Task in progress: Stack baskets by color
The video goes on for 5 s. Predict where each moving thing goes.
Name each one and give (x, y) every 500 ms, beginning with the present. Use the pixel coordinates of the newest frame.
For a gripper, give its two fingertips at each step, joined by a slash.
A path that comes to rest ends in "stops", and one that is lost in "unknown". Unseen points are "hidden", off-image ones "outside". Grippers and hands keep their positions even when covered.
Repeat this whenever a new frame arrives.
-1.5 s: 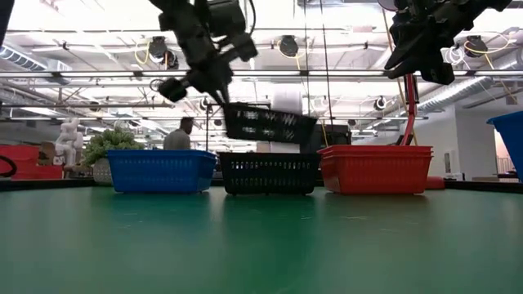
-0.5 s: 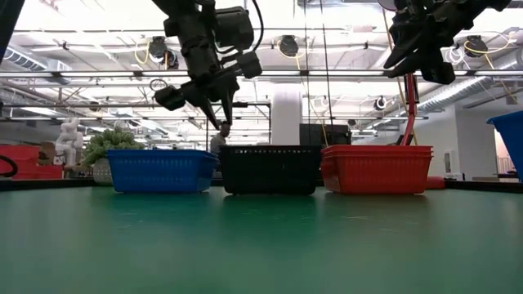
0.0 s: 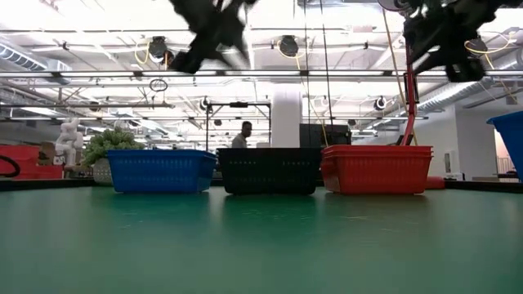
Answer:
blue plastic basket: (515, 145) (515, 145) (515, 145) (515, 145) (515, 145) (515, 145) (515, 145) (515, 145) (515, 145) hidden (473, 64)
robot's left gripper: (240, 75)/(249, 66) (301, 68)/(301, 68) (309, 132)/(310, 132) (303, 146)/(303, 146) (302, 146)/(304, 145) (278, 52)/(279, 49) (174, 50)/(173, 46) (169, 44)/(168, 40) (192, 24)/(193, 20) (214, 5)/outside outside
robot's right gripper: (403, 58)/(407, 67) (470, 41)/(475, 52) (496, 11)/(499, 26) (514, 3)/(518, 18) outside outside outside outside outside outside outside

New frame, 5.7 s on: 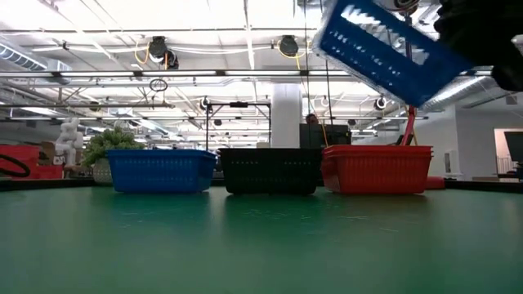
blue plastic basket: (391, 51) (361, 56) (345, 67) (339, 72) (337, 65) (288, 34) (247, 59) (205, 83) (163, 108) (164, 124) (165, 141)
robot's left gripper: outside outside (305, 37)/(328, 21) (307, 46)/(310, 44) (304, 47)/(305, 46) (254, 42)/(255, 42) (160, 47)/(161, 47) (132, 69)/(133, 68) (134, 105)/(135, 105) (135, 124)/(137, 123) (134, 136)/(138, 134)
robot's right gripper: (429, 68)/(429, 69) (393, 64)/(393, 64) (380, 80)/(381, 80) (371, 72)/(373, 75) (360, 37)/(381, 71) outside/(381, 11) outside outside outside outside outside

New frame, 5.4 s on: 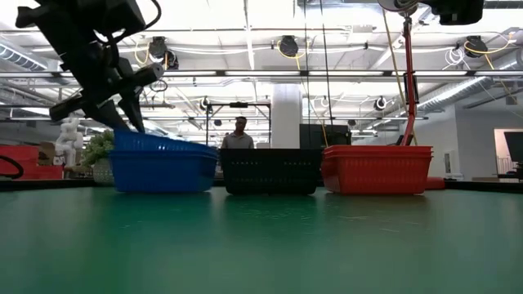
blue plastic basket: (165, 154) (167, 155) (168, 164) stops
robot's left gripper: (134, 138)/(144, 134) (136, 138)/(141, 136) (124, 138)/(137, 133) (176, 29)/(177, 27) outside outside (175, 21)/(175, 20) (171, 34)/(171, 34) (166, 51)/(166, 51) (146, 64)/(146, 63) (140, 65)/(140, 65)
robot's right gripper: outside outside outside outside outside outside outside outside (428, 6)/(428, 6) (429, 25)/(429, 25) (419, 51)/(419, 51)

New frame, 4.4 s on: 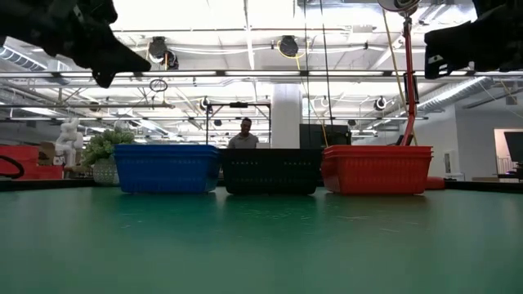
robot's left gripper: (149, 63)/(149, 63) (140, 65)/(140, 65) (140, 66)/(140, 66) (137, 58)/(136, 58) (125, 60)/(125, 60) (112, 69)/(112, 69) (122, 72)/(122, 72) (116, 62)/(116, 62) (113, 60)/(112, 59) stops
robot's right gripper: (432, 24)/(432, 24) (419, 45)/(419, 45) (418, 45)/(418, 45) (423, 31)/(423, 31) (423, 57)/(423, 57) (421, 71)/(421, 71) (419, 62)/(419, 62) stops

